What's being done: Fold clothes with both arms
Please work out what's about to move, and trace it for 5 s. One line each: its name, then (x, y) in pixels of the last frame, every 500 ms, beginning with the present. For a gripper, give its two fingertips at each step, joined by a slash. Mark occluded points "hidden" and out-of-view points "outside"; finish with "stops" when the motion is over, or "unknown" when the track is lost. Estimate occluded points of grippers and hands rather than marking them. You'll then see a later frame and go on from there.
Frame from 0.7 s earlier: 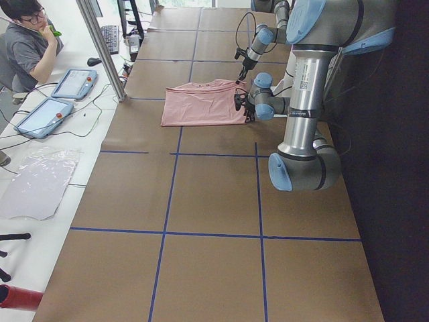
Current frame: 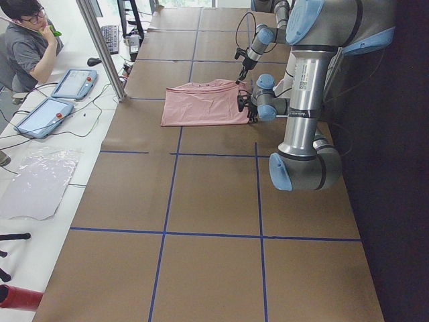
pink shirt: (205, 104) (206, 104) (207, 103) (213, 100) (219, 98) (221, 97) (221, 99) (220, 100) (218, 100) stops
robot's left gripper: (249, 124)/(248, 117) (251, 123)/(250, 118) (252, 122)/(252, 119) (251, 119)/(251, 119) (259, 98)/(259, 98) (263, 81)/(263, 81) (246, 85)/(246, 85) (226, 92)/(226, 92) (208, 99)/(208, 99) (178, 113)/(180, 107) (174, 112)/(180, 101)
robot's right gripper: (237, 84)/(237, 84) (237, 84)/(237, 84) (237, 84)/(237, 84) (237, 84)/(237, 83) (245, 71)/(245, 71) (254, 58)/(254, 58) (244, 62)/(244, 62) (227, 67)/(227, 67) (211, 74)/(211, 73) (182, 78)/(184, 73) (176, 72)/(179, 63)

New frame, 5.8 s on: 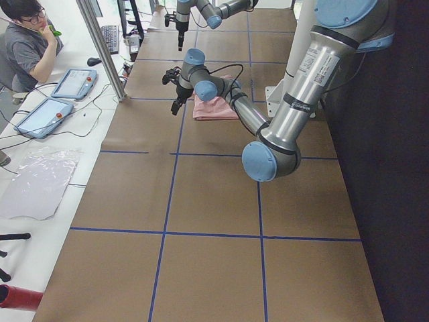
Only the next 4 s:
robot's left gripper: (174, 115)/(183, 105) (156, 138)/(170, 128) (152, 177)/(168, 164) (156, 216)/(169, 195) (185, 237)/(193, 213) (191, 241)/(197, 216) (189, 241)/(196, 216) (184, 239)/(193, 215) (185, 240)/(193, 216)
robot's right gripper: (181, 51)/(182, 42) (191, 20)/(189, 13) (209, 8)/(207, 2) (220, 10)/(219, 4) stops

